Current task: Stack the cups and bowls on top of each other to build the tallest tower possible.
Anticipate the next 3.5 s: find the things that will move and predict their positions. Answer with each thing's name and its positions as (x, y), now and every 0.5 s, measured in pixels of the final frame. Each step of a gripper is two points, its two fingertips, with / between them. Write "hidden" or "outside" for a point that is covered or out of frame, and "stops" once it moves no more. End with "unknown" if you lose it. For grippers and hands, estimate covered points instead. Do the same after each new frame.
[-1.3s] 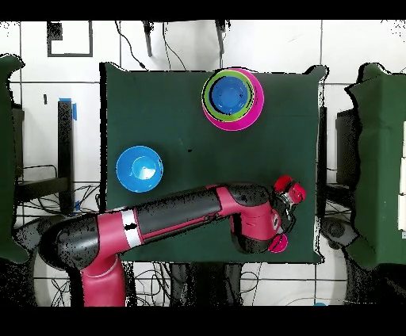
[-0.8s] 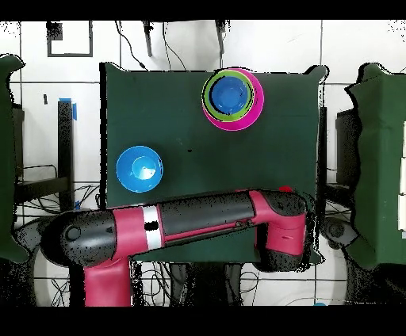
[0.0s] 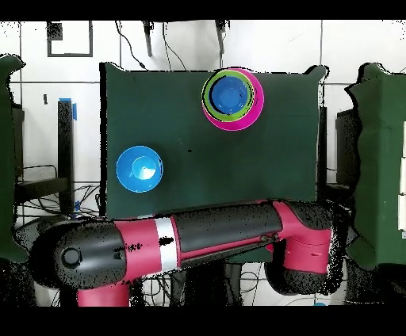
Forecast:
small red cup: hidden hidden (260, 211) (254, 207) (249, 203) (245, 197) (244, 194) (244, 189)
gripper: (292, 206)/(292, 206) (276, 210)/(276, 210) (270, 204)/(270, 204) (266, 201)/(266, 201) (260, 196)/(260, 196) (257, 191)/(257, 191) (255, 187)/(255, 187) (256, 182)/(256, 182)

